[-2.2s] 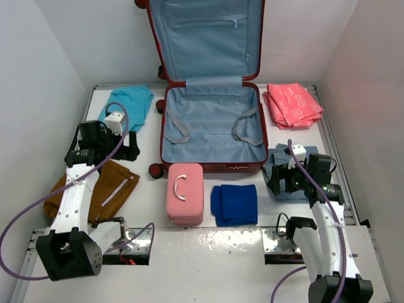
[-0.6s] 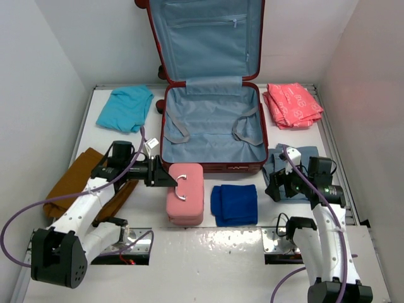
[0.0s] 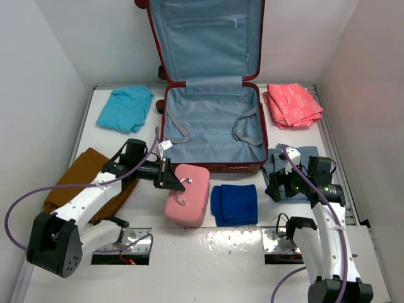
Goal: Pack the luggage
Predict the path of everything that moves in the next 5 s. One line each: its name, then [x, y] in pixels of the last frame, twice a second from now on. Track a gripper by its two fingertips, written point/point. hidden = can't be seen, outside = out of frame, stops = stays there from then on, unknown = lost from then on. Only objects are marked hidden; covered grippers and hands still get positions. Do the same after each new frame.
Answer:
pink vanity case: [187, 195] [197, 168] [199, 123] [186, 112] [186, 106] stops
robot's left gripper: [184, 189]/[185, 189] [192, 162]/[192, 162] [194, 96]/[194, 96] [189, 94]/[190, 93] [186, 90]/[187, 89] [187, 87]/[187, 86] [171, 83]/[182, 75] [183, 68]/[183, 68] [185, 93]/[185, 93] [181, 79]/[193, 79] [178, 55]/[193, 60]
robot's right gripper: [265, 191]/[282, 182] [265, 191]/[281, 181] [265, 180]/[281, 172] [263, 166]/[279, 160] [260, 162]/[276, 156] [259, 159]/[276, 153] [259, 160]/[275, 153] [260, 159]/[275, 153] [279, 147]/[295, 150] [297, 159]/[316, 167] [309, 172]/[327, 180]

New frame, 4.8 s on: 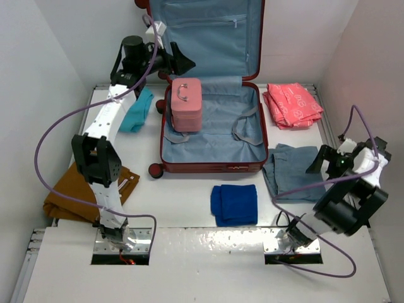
folded gray-blue jeans: [294, 174] [294, 174] [293, 172] [321, 133] [274, 104] [233, 107] [230, 113] stops
robot's left gripper: [180, 61]/[194, 63] [177, 61]/[192, 65] [173, 63]/[189, 67] [171, 67]/[188, 71] [167, 69]/[185, 72] [161, 71]/[180, 74] [155, 73]/[173, 75] [157, 76]/[175, 78] [154, 74]/[172, 76] [146, 73]/[164, 74] [145, 73]/[163, 74]
robot's right gripper: [307, 172]/[325, 180] [311, 174]/[328, 179] [299, 172]/[311, 174] [312, 152]/[313, 152] [287, 94]/[288, 94] [230, 94]/[231, 95] [237, 108]/[240, 109] [244, 87]/[259, 90] [277, 94]/[298, 94] [272, 114]/[291, 110] [283, 115]/[287, 114]

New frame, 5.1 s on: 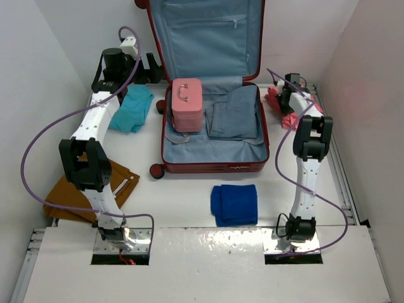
coral patterned garment: [294, 106] [300, 86] [224, 114] [224, 142] stops
robot's left gripper: [146, 72]/[163, 72] [147, 73]/[165, 73] [142, 79]/[160, 79] [132, 81]/[150, 80] [133, 82]/[151, 82] [134, 82]/[152, 82] [135, 83]/[154, 83] [144, 87]/[161, 87] [138, 92]/[156, 90] [127, 96]/[146, 96] [129, 111]/[147, 111]
robot's right gripper: [288, 115]/[289, 115] [298, 92]/[300, 91] [228, 120]/[229, 119] [232, 158]/[232, 156] [236, 143]/[237, 128] [227, 127]/[233, 112] [220, 121]/[227, 110] [209, 102]/[214, 101] [200, 99]/[209, 98] [209, 98]/[222, 96] [234, 85]/[249, 84]

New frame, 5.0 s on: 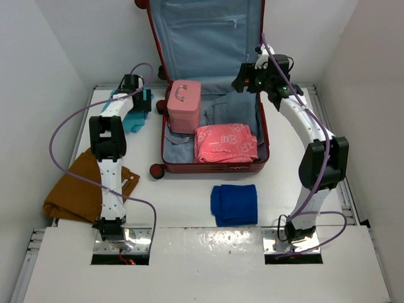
turquoise shirt: [126, 109] [130, 110] [138, 109] [169, 71] [212, 88] [222, 98] [225, 109] stops
dark blue cloth: [234, 205] [234, 205] [234, 205] [234, 205] [234, 205] [234, 205] [234, 205] [234, 205] [234, 205] [234, 205] [222, 192]
robot's left gripper: [129, 110]/[147, 111] [143, 110]/[144, 110] [141, 96]/[141, 96] [167, 45]/[167, 45] [218, 67]/[218, 67] [228, 86]/[228, 86] [224, 125]/[233, 132] [188, 63]/[205, 75] [141, 78]/[162, 79] [128, 76]/[150, 75] [125, 75]/[147, 75]
robot's right gripper: [233, 84]/[248, 82] [246, 90]/[260, 88] [261, 96]/[274, 96] [276, 102]/[290, 102] [287, 109]/[302, 110] [287, 112]/[303, 113] [268, 104]/[283, 105] [254, 149]/[267, 144] [248, 199]/[262, 191] [247, 204]/[260, 192] [246, 205]/[247, 204]

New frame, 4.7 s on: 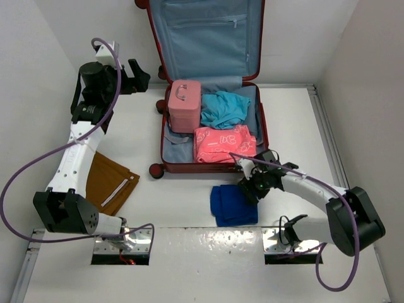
dark blue cloth: [234, 205] [215, 184] [196, 163] [183, 150] [180, 146] stops
folded brown trousers: [90, 187] [90, 187] [90, 187] [90, 187] [90, 187] [90, 187] [91, 187] [96, 186] [105, 174] [117, 158] [117, 157]
robot's left gripper: [126, 75]/[148, 75] [126, 76]/[148, 75] [125, 75]/[147, 74] [113, 76]/[135, 74] [90, 108]/[112, 107] [78, 148]/[96, 151] [79, 150]/[95, 155] [94, 155]/[96, 156] [135, 135]/[136, 135] [130, 124]/[143, 128] [108, 106]/[120, 118]
robot's right gripper: [246, 203]/[253, 194] [244, 202]/[244, 201] [208, 151]/[208, 149] [191, 139]/[191, 138] [193, 146]/[199, 134] [204, 124]/[211, 110] [208, 130]/[216, 117] [213, 129]/[221, 116] [219, 133]/[228, 120] [221, 133]/[229, 120] [221, 131]/[231, 118]

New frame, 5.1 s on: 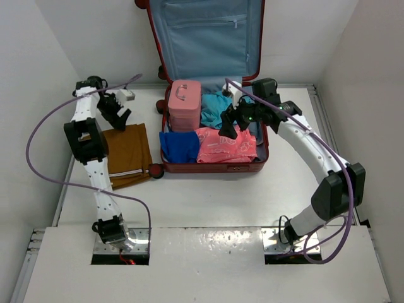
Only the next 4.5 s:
folded brown trousers: [117, 157] [117, 160] [118, 165] [127, 163] [149, 150] [177, 141] [210, 139] [229, 134] [230, 128] [231, 122]
robot's left gripper: [115, 118]/[124, 129] [119, 129]/[126, 140] [121, 138]/[125, 147] [126, 146]/[126, 147] [141, 125]/[141, 127] [186, 117]/[186, 119] [226, 125]/[226, 127] [239, 108]/[239, 109] [232, 100]/[233, 101] [233, 100]/[234, 101]
robot's right gripper: [219, 133]/[229, 119] [214, 138]/[223, 124] [216, 141]/[225, 126] [221, 141]/[229, 126] [240, 138]/[254, 126] [254, 138]/[272, 128] [265, 134]/[285, 127] [271, 133]/[292, 128] [268, 130]/[289, 125] [264, 127]/[284, 122]

